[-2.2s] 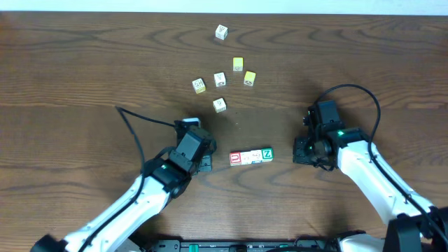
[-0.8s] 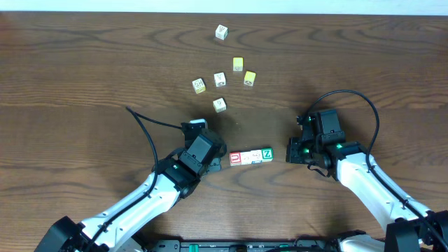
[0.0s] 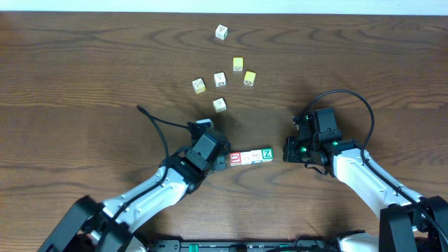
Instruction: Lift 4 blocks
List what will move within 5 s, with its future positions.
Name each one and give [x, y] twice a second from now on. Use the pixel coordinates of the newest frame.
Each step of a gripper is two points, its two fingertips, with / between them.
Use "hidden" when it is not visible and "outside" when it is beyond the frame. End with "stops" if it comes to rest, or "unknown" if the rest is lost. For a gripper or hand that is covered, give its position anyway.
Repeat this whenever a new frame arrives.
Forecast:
robot's left gripper: [224, 149]/[225, 149] [227, 150]/[228, 150] [227, 150]/[228, 150] [232, 150]/[233, 150] [235, 157]/[236, 157] [235, 158]/[236, 158] [235, 158]/[236, 157] [235, 157]/[236, 157] stops
robot's right gripper: [285, 150]/[285, 150] [277, 152]/[277, 152] [275, 155]/[275, 155] [274, 154]/[274, 154] [273, 154]/[273, 154] [271, 153]/[271, 153] [272, 156]/[272, 156] [270, 153]/[270, 153] [269, 153]/[269, 153] stops

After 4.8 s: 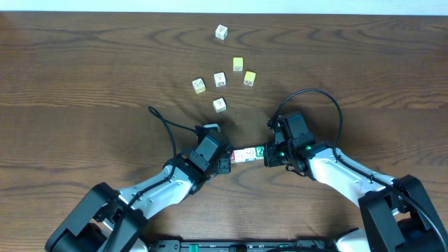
red letter U block: [230, 157] [230, 157] [230, 157] [230, 156] [230, 156] [230, 155] [232, 154] [232, 153] [233, 152] [233, 149] [234, 148]
white picture block: [239, 155] [240, 155] [240, 155] [241, 155] [241, 154] [241, 154] [241, 153] [243, 152] [243, 150] [244, 148] [245, 147]
white number block: [250, 154] [251, 153] [251, 153] [251, 153] [251, 153] [251, 152] [252, 151] [253, 149] [254, 148] [255, 146] [256, 146]
green letter Z block: [260, 153] [261, 152] [261, 151] [262, 151] [262, 150] [261, 150] [262, 149] [264, 148] [264, 147] [266, 144] [267, 145]
robot's left gripper: [232, 155]/[232, 155] [232, 155]/[233, 155] [232, 155]/[233, 155] [233, 155]/[234, 155] [233, 155]/[234, 155] [233, 154]/[234, 154] [234, 153]/[234, 153] [235, 150]/[235, 151] [234, 151]/[235, 151] [235, 147]/[236, 147] [235, 146]/[236, 146]
robot's right gripper: [265, 152]/[265, 152] [265, 150]/[265, 150] [265, 150]/[265, 150] [266, 150]/[266, 150] [266, 150]/[266, 150] [266, 149]/[266, 149] [267, 147]/[267, 147] [268, 147]/[268, 147] stops

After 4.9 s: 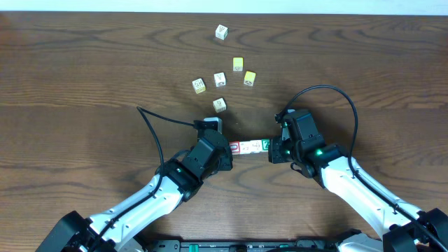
red letter U block: [234, 148] [234, 147] [235, 144] [234, 143] [235, 141] stops
white picture block: [245, 147] [246, 146] [246, 143] [245, 142] [246, 140] stops
white number block: [256, 146] [257, 146] [257, 143] [256, 141] [257, 140] stops
robot's left gripper: [235, 146]/[236, 146] [236, 145]/[237, 145] [237, 141]/[237, 141] [236, 141]/[237, 141] [236, 139]/[237, 139] [237, 134]/[238, 134] stops
robot's right gripper: [270, 145]/[270, 145] [270, 144]/[270, 144] [272, 142]/[272, 142] [272, 139]/[272, 139] [272, 138]/[272, 138] [273, 139]/[273, 139] [272, 138]/[272, 138] stops

